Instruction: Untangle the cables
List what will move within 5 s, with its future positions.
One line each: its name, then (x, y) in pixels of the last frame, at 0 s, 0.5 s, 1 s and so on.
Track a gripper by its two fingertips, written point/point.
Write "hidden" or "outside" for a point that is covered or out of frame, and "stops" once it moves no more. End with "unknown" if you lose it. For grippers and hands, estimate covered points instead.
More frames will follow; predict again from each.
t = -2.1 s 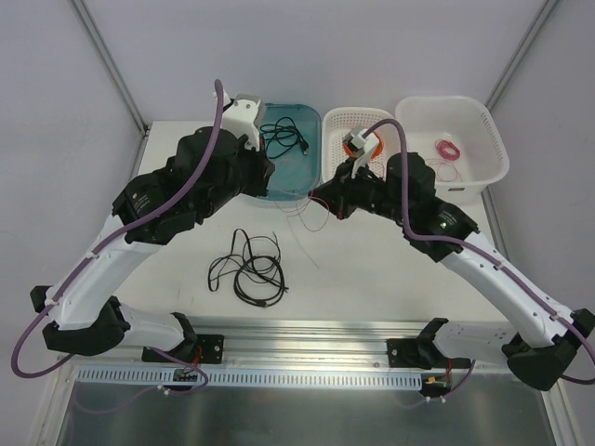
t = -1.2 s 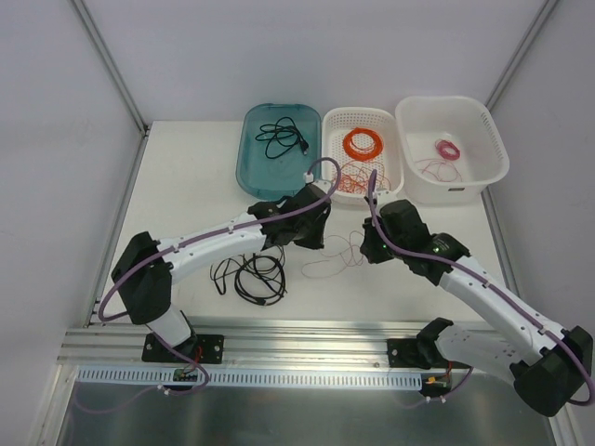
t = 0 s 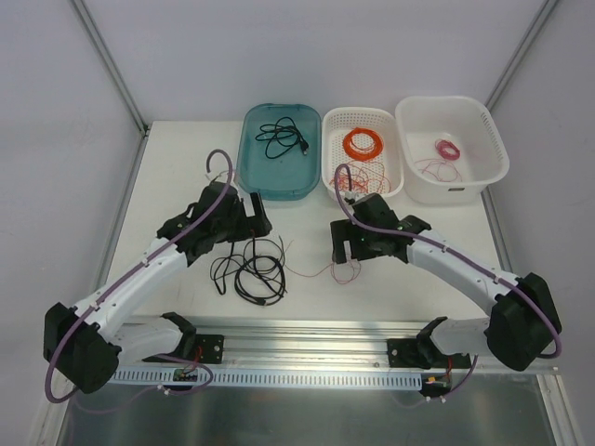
thin pink wire: (328, 269) (328, 269) (328, 268) (329, 266) (343, 242) (416, 155) (455, 131) (448, 150) (440, 170) stops
robot's left gripper: (239, 231)/(270, 226) (205, 230)/(238, 226) (197, 234)/(231, 231) (195, 233)/(229, 230) (195, 233)/(229, 230) (195, 233)/(229, 231) (195, 234)/(229, 231) (196, 235)/(230, 232) (196, 236)/(230, 233) (206, 240)/(239, 238) (219, 251)/(247, 241)
robot's right gripper: (334, 258)/(362, 253) (340, 256)/(366, 251) (343, 269)/(364, 263) (352, 264)/(352, 263) (363, 241)/(363, 241) (444, 145)/(444, 145) (500, 106)/(500, 106) (493, 138)/(493, 138) (459, 159)/(478, 169) (408, 162)/(438, 170) (322, 251)/(347, 246)

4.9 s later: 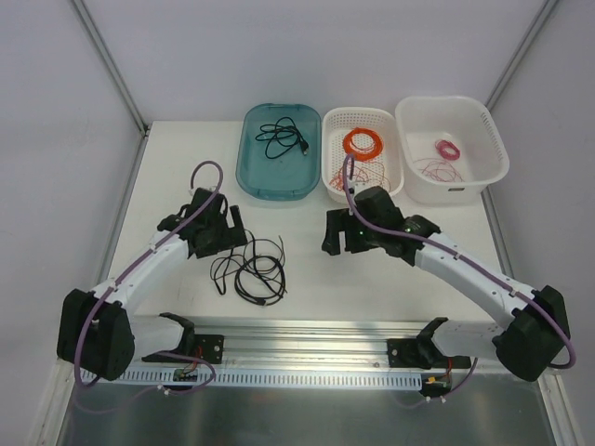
flat black cable: (234, 260) (234, 260) (232, 259) (241, 219) (240, 183) (224, 145) (272, 148) (269, 142) (264, 158) (261, 178) (276, 192)
thin black cable: (257, 259) (257, 259) (256, 259) (269, 241) (282, 243) stops
thick coiled black cable: (259, 281) (259, 281) (258, 280) (259, 267) (264, 264) stops
robot's left gripper: (217, 251)/(246, 242) (243, 242)/(260, 235) (249, 233)/(250, 233) (252, 170)/(253, 171) (243, 117)/(244, 117) (226, 71)/(228, 72) (272, 59)/(274, 60) (275, 38)/(276, 38) (283, 119)/(284, 119) (280, 165)/(284, 165) (264, 160)/(286, 163)
robot's right gripper: (324, 246)/(350, 242) (321, 262)/(347, 256) (328, 263)/(354, 257) (333, 260)/(360, 254) (336, 258)/(364, 252) (337, 258)/(364, 251) (339, 259)/(366, 253) (344, 263)/(371, 255) stops

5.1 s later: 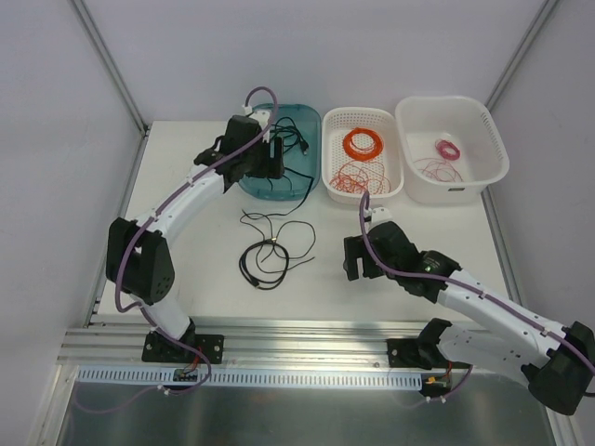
flat black cable: (278, 193) (278, 193) (278, 193) (278, 193) (280, 184) (283, 172) (285, 163) stops
thin black cable: (282, 242) (282, 242) (282, 242) (283, 240) (282, 241) (283, 242) (283, 242) (283, 242) (283, 242) (284, 242) (296, 245)
thick coiled black cable: (264, 264) (264, 264) (264, 264) (264, 264) (264, 264) (265, 264) (265, 264) (265, 264) (265, 264) (266, 264) (286, 270)
robot's left gripper: (260, 167)/(283, 170) (261, 204)/(286, 212) (279, 207)/(294, 222) (283, 212)/(286, 216) (281, 198)/(282, 199) (282, 147)/(282, 147) (280, 147)/(281, 149) (263, 160)/(271, 165) (238, 172)/(270, 176) (229, 242)/(256, 240) (255, 263)/(259, 263)
robot's right gripper: (345, 265)/(373, 257) (344, 264)/(372, 257) (347, 266)/(375, 259) (350, 266)/(378, 259) (350, 265)/(378, 258) (351, 264)/(379, 257) (354, 265)/(382, 258) (354, 265)/(382, 258) (351, 264)/(380, 257) (329, 262)/(356, 254) (325, 261)/(351, 254)

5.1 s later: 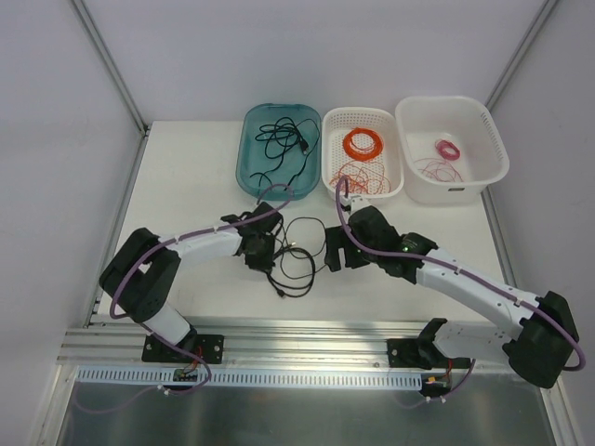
thin black cable: (299, 246) (327, 275) (327, 275) (320, 267) (281, 230) (253, 172) (245, 111) (259, 95) (278, 132) (282, 162) (282, 163)
thick coiled black cable: (291, 271) (319, 305) (319, 305) (313, 299) (283, 273) (270, 263) (281, 273) stops
robot's left gripper: (268, 271)/(271, 271) (288, 292)/(309, 296) (277, 252)/(298, 263) (287, 255)/(287, 255) (268, 174)/(269, 175) (255, 123)/(256, 124) (222, 45)/(223, 46) (233, 27)/(234, 27) (252, 89)/(253, 89) (264, 166)/(269, 165) (239, 166)/(269, 164)
robot's right gripper: (326, 260)/(353, 252) (341, 250)/(370, 244) (347, 258)/(376, 252) (349, 259)/(378, 253) (349, 259)/(378, 253) (350, 258)/(378, 252) (350, 258)/(378, 252) (351, 259)/(379, 253) (354, 262)/(383, 255) stops

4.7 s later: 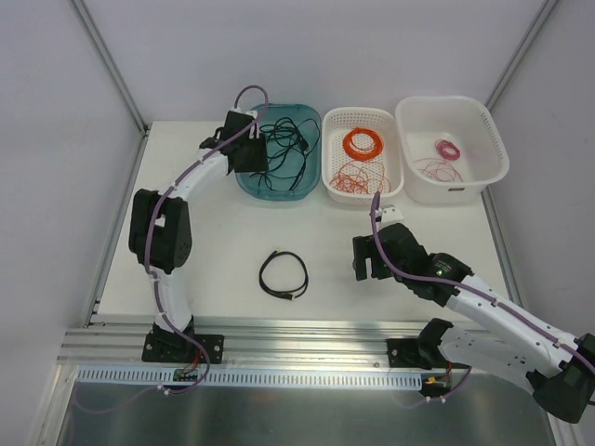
thick coiled black cable: (284, 275) (284, 275) (284, 275) (283, 265) (283, 212) (279, 162) (274, 167) (273, 172) stops
robot's left gripper: (254, 168)/(267, 168) (244, 201)/(275, 199) (246, 270)/(267, 268) (263, 278)/(264, 277) (263, 229)/(264, 229) (250, 150)/(251, 150) (241, 165)/(268, 159) (214, 166)/(248, 160) (157, 229)/(195, 223) (118, 262)/(156, 253) (116, 266)/(154, 255)
robot's right gripper: (355, 264)/(384, 257) (352, 263)/(381, 257) (354, 261)/(383, 254) (359, 261)/(389, 254) (365, 259)/(396, 252) (378, 260)/(413, 252) (383, 260)/(419, 253) (382, 257)/(418, 251) (405, 234)/(442, 239) (475, 248)/(517, 263) (487, 268)/(529, 282)

